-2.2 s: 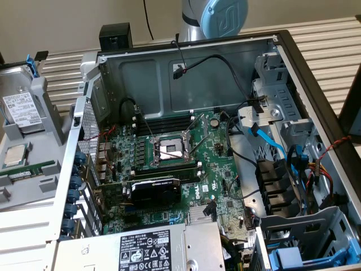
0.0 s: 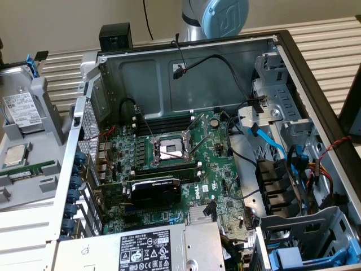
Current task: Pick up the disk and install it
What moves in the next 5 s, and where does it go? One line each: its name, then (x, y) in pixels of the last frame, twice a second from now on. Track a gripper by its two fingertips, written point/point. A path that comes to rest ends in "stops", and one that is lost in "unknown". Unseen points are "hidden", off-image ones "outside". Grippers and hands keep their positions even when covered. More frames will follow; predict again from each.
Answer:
black robot gripper: (0, 77)/(5, 69) (0, 81)/(5, 73) (0, 85)/(6, 76) (0, 88)/(6, 78) (1, 91)/(6, 80) (1, 94)/(7, 83) (2, 97)/(7, 85) (2, 97)/(7, 87) (2, 97)/(7, 89) (2, 97)/(6, 91) (2, 97)/(5, 93)

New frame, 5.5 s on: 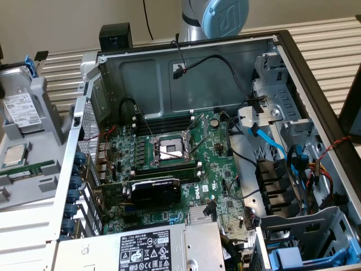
hard disk in blue caddy: (18, 99) (18, 99) (17, 98) (16, 96) (15, 94) (15, 91) (14, 89) (12, 85) (10, 81) (8, 77) (6, 70)
black robot gripper: (2, 97)/(5, 93) (1, 97)/(5, 93) (1, 97)/(5, 93) (0, 94)/(3, 90) (0, 92)/(2, 88) (0, 90)/(2, 86) outside outside outside outside outside

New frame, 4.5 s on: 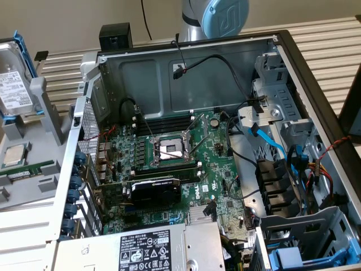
hard disk in blue caddy: (8, 77) (6, 70) (4, 63) (2, 55) (1, 47) (0, 37) (0, 31) (0, 24) (1, 18) (5, 14) (9, 11)

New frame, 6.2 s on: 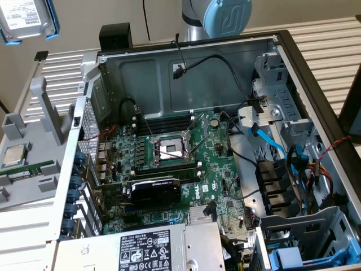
hard disk in blue caddy: (19, 3) (29, 1) (39, 0) (49, 0) (59, 0) (68, 0) (76, 0) (83, 0) (90, 0) (96, 0) (102, 0)

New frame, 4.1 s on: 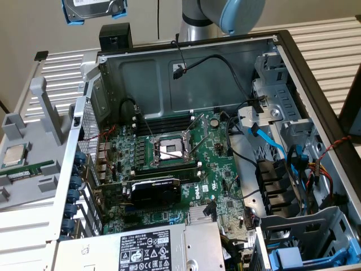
hard disk in blue caddy: (92, 0) (97, 0) (103, 0) (108, 0) (115, 0) (124, 0) (134, 1) (142, 2) (143, 6) (151, 11) (160, 15)

